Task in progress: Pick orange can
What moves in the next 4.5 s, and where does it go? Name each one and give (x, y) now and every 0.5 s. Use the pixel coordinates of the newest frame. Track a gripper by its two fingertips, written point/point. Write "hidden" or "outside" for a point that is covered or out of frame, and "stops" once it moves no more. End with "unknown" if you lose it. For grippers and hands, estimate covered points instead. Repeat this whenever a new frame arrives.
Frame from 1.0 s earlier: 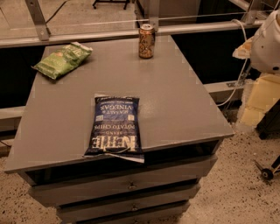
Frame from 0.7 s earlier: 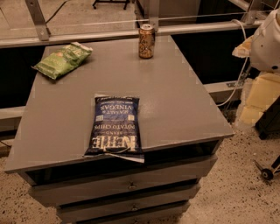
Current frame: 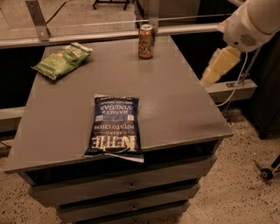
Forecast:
orange can: (147, 42) (147, 42) (147, 42) (147, 42) (147, 42) (147, 42) (147, 42) (147, 40) (147, 35) (145, 33)
robot gripper: (203, 84)/(218, 27) (175, 69)/(197, 24) (161, 66)/(186, 24) (149, 61)/(175, 25) (134, 56)/(158, 28) (131, 56)/(155, 32) (135, 53)/(152, 37) (140, 48)/(150, 39) (141, 44)/(150, 35) (139, 43)/(148, 33)

